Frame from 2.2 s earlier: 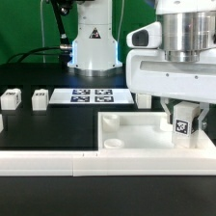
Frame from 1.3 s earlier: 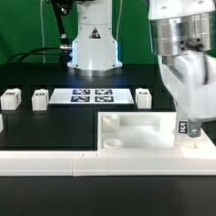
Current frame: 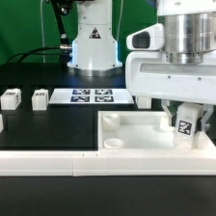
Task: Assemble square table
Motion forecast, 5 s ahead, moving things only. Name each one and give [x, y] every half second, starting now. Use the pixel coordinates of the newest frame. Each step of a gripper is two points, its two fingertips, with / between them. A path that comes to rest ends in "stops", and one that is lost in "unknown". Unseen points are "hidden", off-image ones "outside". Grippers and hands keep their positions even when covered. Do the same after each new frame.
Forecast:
white table leg with marker: [188, 127] [186, 127] [186, 127] [184, 127] stops
gripper: [180, 126]/[199, 129] [180, 125]/[192, 131] [187, 125]/[186, 131] [188, 122]/[185, 135] [196, 107]/[197, 120] [197, 96]/[199, 108] [196, 96]/[201, 106] [194, 78]/[212, 83] [179, 86]/[211, 87] [161, 92]/[194, 92] [152, 96]/[185, 96]

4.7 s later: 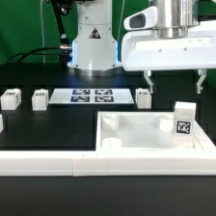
white table leg with marker: [143, 98] [143, 98] [143, 98] [143, 98] [143, 98] [143, 98] [143, 98] [141, 98] [134, 69] [133, 63] [131, 55]
gripper: [160, 93]/[194, 92] [145, 99]/[176, 98] [140, 98]/[170, 98] [128, 91]/[157, 91] [131, 94]/[159, 96] [132, 94]/[159, 97] [138, 95]/[150, 96] [137, 95]/[149, 96] [128, 65]/[142, 66] [126, 60]/[141, 60] [122, 50]/[139, 49]

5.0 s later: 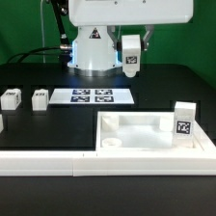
white table leg with marker: [131, 55] [124, 68] [117, 80] [111, 98] [114, 113] [116, 119] [117, 122] stops
gripper: [122, 50]/[139, 49] [122, 65]/[140, 65] [118, 67]/[136, 68] [94, 90]/[114, 91] [105, 106]/[123, 107] [106, 113]/[125, 115] [106, 115]/[125, 116] [95, 116]/[136, 118] [94, 116]/[136, 119] [86, 106]/[130, 107] [95, 114]/[137, 115]

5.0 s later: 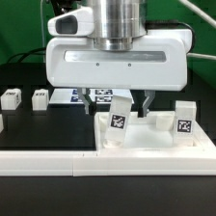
white table leg with marker: [118, 121] [114, 122] [114, 122] [115, 123] [114, 123] [115, 123] [115, 123] [115, 123] [115, 124] [113, 124] [116, 124]
gripper: [95, 114]/[137, 115] [105, 114]/[126, 116] [108, 114]/[124, 118] [114, 114]/[120, 121] [117, 115]/[115, 121] [112, 111]/[134, 119] [96, 116]/[136, 119] [103, 118]/[128, 119] [109, 117]/[122, 121] [113, 117]/[113, 123] [114, 115]/[118, 124]

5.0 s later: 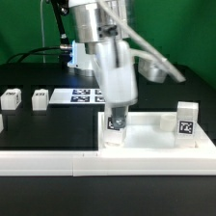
gripper: [114, 115]/[118, 124] [103, 117]/[129, 124] [94, 120]/[133, 122] [104, 120]/[119, 123] [111, 118]/[109, 125] [113, 117]/[106, 127] [111, 120]/[132, 129] [89, 123]/[129, 124] [99, 123]/[114, 125] [101, 122]/[105, 127] [107, 120]/[100, 126]

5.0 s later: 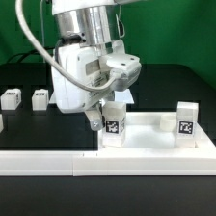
gripper: [107, 120]/[100, 126] [102, 121]/[120, 129] [91, 124]/[133, 124] [101, 124]/[118, 125] [102, 122]/[112, 127] [107, 119]/[104, 127] [111, 119]/[103, 127] [115, 115]/[98, 132] [123, 120]/[130, 133] [108, 122]/[134, 131] [89, 125]/[122, 128]

